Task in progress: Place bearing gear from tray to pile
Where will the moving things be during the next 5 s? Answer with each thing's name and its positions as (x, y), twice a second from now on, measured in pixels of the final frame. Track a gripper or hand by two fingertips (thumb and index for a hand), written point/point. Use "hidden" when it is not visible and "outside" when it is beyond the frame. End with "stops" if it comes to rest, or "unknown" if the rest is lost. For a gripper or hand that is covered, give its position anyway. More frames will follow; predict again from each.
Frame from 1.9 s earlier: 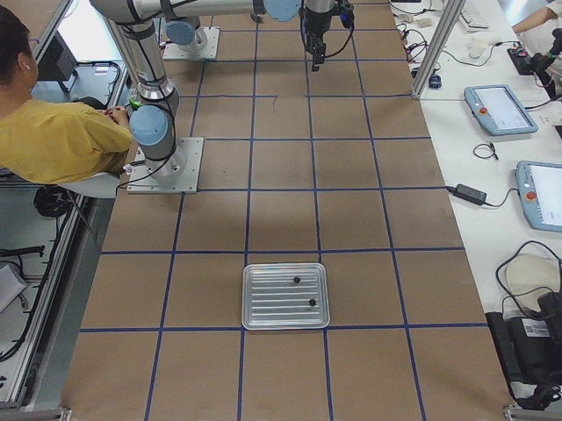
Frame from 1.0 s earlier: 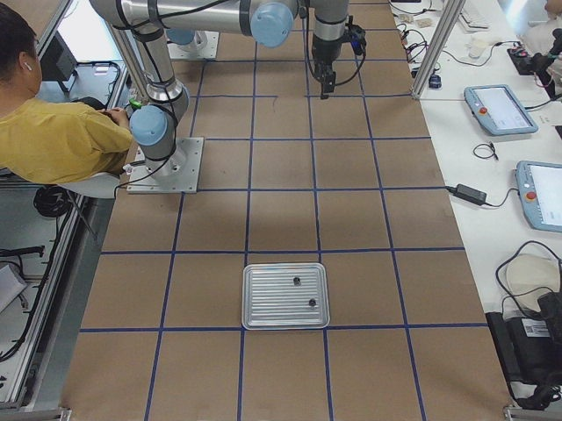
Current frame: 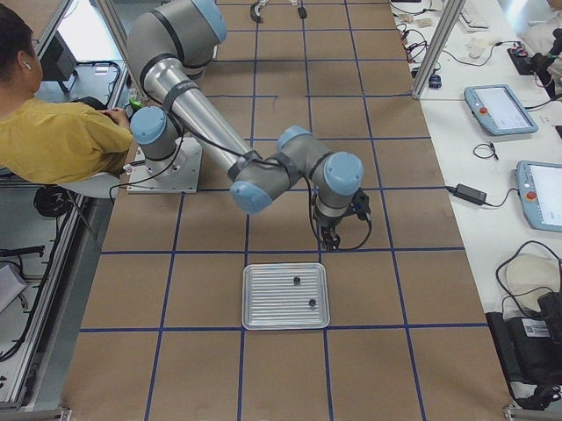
small black bearing gear: (313, 303) hidden hidden hidden hidden hidden hidden hidden (344, 193) (324, 156) (305, 119)
robot's right gripper: (315, 245)/(324, 272) (305, 280)/(312, 308) (303, 287)/(309, 314) (305, 292)/(309, 312) (308, 300)/(312, 314) (311, 298)/(315, 312) (314, 299)/(317, 309) (327, 273)/(329, 279) (341, 159)/(343, 165) (317, 88)/(317, 92) (293, 75)/(293, 80)

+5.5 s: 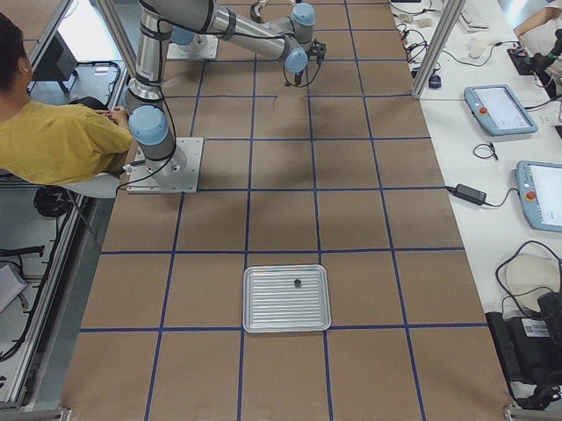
small black bearing gear: (287, 84) (287, 84) (287, 84) (287, 84) (287, 84) (287, 84) (287, 84) (296, 73) (304, 62) hidden hidden
small black bearing gear: (298, 282) (298, 282) (298, 282) (298, 282) hidden hidden hidden hidden hidden (328, 254) (323, 204)
robot's left gripper: outside/(298, 6) (300, 22)/(301, 33) (297, 54)/(296, 66) (292, 70)/(291, 81) (290, 74)/(289, 86) (289, 77)/(287, 87) (287, 82)/(286, 86) (292, 76)/(291, 80) (307, 45)/(308, 49) (305, 14)/(307, 17) outside/(291, 3)
robot's right gripper: (307, 73)/(305, 86) (336, 121)/(339, 141) (322, 198)/(328, 222) (302, 257)/(309, 284) (291, 273)/(298, 299) (292, 274)/(298, 296) (296, 274)/(300, 291) (300, 274)/(304, 289) (300, 279)/(302, 286) (313, 262)/(315, 268) (336, 167)/(338, 172)

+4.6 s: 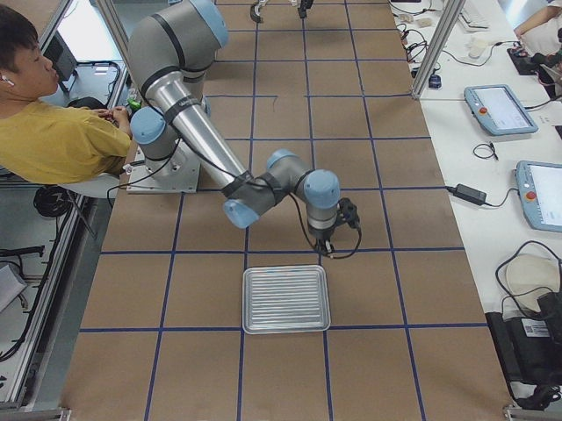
small black bearing gear: (328, 254) (321, 183) (314, 112) (304, 82) (297, 85) stops
robot's left gripper: (301, 8)/(302, 11) outside/(288, 3) (283, 4)/(283, 7) (282, 6)/(282, 9) (284, 2)/(285, 8) outside/(305, 9) (313, 26)/(314, 37) (306, 56)/(306, 68) (299, 70)/(299, 82) (297, 75)/(298, 86) (296, 81)/(297, 86)
robot's right gripper: (321, 241)/(324, 246) (337, 140)/(338, 144) (318, 81)/(319, 85) (303, 78)/(303, 82) (308, 77)/(305, 88) (325, 77)/(326, 94) (312, 57)/(314, 74) (322, 52)/(324, 69) (317, 51)/(320, 68) stops

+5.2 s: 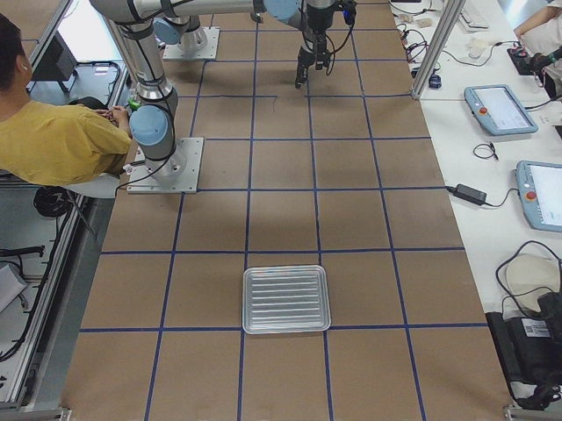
hand (person in yellow) on the left: (112, 114)/(108, 110) (110, 113)/(104, 110) (108, 112)/(100, 110) (108, 112)/(100, 110) (109, 113)/(101, 110) (109, 113)/(103, 111) (109, 114)/(103, 111) (108, 113)/(101, 111) (105, 112)/(97, 109) (83, 95)/(76, 87) (61, 78)/(56, 65)
robot's left gripper: (297, 82)/(297, 86) (310, 59)/(311, 62) (311, 14)/(311, 17) (291, 0)/(292, 3) (281, 7)/(282, 9) (280, 8)/(281, 10) (280, 8)/(282, 11) (283, 2)/(286, 9) outside outside outside

